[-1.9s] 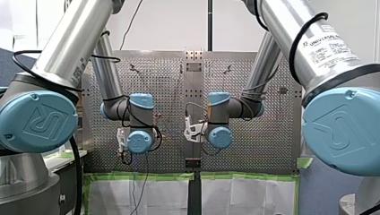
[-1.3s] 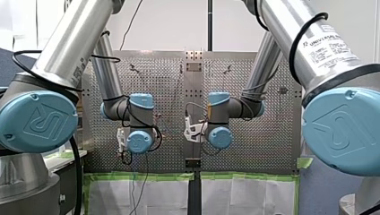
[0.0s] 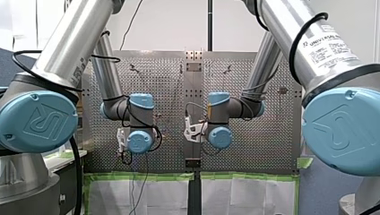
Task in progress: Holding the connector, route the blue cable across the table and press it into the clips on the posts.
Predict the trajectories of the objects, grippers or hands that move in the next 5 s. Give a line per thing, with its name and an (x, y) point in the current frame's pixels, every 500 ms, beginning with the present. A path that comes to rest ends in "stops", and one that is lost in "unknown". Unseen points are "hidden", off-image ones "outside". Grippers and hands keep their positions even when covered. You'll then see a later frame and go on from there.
blue cable with connector: (135, 169) (135, 169) (135, 169) (135, 169) (135, 169) (135, 170) (134, 173) (133, 175) (134, 169) (134, 163) (132, 154)
robot's left gripper: (155, 130) (155, 130) (155, 130) (155, 130) (155, 130) (155, 130) (154, 131) (147, 141) (149, 137) (145, 127) (136, 112)
robot's right gripper: (203, 128) (203, 128) (203, 128) (203, 128) (203, 128) (205, 140) (205, 143) (205, 143) (202, 141) (181, 117) (177, 95)

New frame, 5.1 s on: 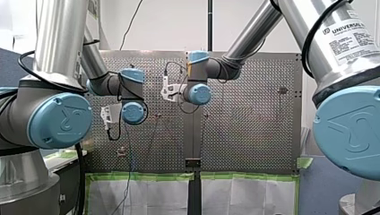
blue cable with connector: (131, 153) (131, 144) (131, 138) (130, 135) (129, 134) (129, 133) (129, 132) (129, 132) (128, 133) (125, 135) (125, 136)
robot's left gripper: (134, 109) (129, 97) (127, 81) (126, 73) (124, 68) (124, 67) (123, 65) (121, 65) (120, 68) (118, 67) (120, 69)
robot's right gripper: (177, 94) (173, 96) (168, 90) (166, 81) (163, 80) (160, 74) (160, 63) (159, 57) (157, 63) (159, 65) (162, 63)

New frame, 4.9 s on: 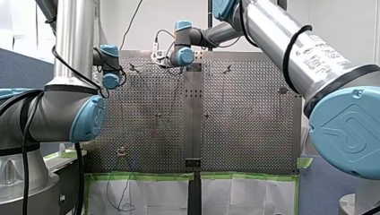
robot's left gripper: (120, 69) (120, 75) (119, 79) (119, 77) (121, 80) (121, 79) (128, 74) (138, 68) (149, 67) (145, 74) (143, 75)
robot's right gripper: (162, 64) (165, 60) (163, 66) (166, 75) (166, 77) (169, 82) (173, 84) (175, 84) (176, 85) stops

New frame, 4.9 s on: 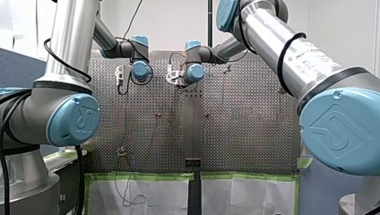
blue cable with connector: (126, 134) (126, 134) (126, 133) (125, 132) (125, 132) (130, 136) (136, 139) (141, 140) (143, 139) stops
robot's left gripper: (142, 76) (143, 75) (144, 74) (143, 80) (142, 88) (142, 106) (143, 118) (145, 117) (148, 116) (149, 113) (147, 109)
robot's right gripper: (178, 85) (179, 85) (179, 85) (180, 93) (179, 99) (178, 109) (178, 113) (180, 114) (183, 114) (187, 112) (190, 111)

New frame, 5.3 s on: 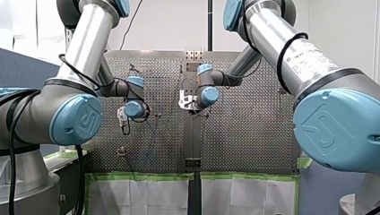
robot's left gripper: (146, 111) (146, 112) (153, 115) (154, 112) (163, 112) (167, 116) (171, 116) (172, 114) (173, 114) (172, 115) (172, 111)
robot's right gripper: (191, 111) (191, 111) (192, 111) (192, 111) (192, 111) (195, 111) (195, 111) (195, 111) (196, 111) (197, 111) (198, 104)

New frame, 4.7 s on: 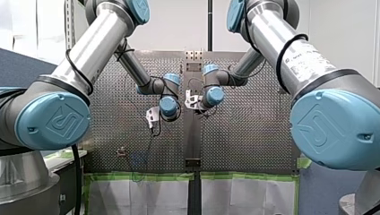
blue cable with connector: (148, 135) (148, 131) (147, 127) (146, 124) (145, 122) (144, 119) (144, 118) (144, 116) (143, 112) (144, 105) (145, 101)
robot's left gripper: (172, 115) (172, 107) (173, 98) (172, 83) (172, 79) (171, 70) (173, 65) (172, 69) (169, 69) (171, 75) (170, 73)
robot's right gripper: (197, 110) (198, 101) (198, 93) (198, 86) (199, 75) (200, 69) (201, 63) (200, 64) (201, 69) (208, 69) (212, 71)

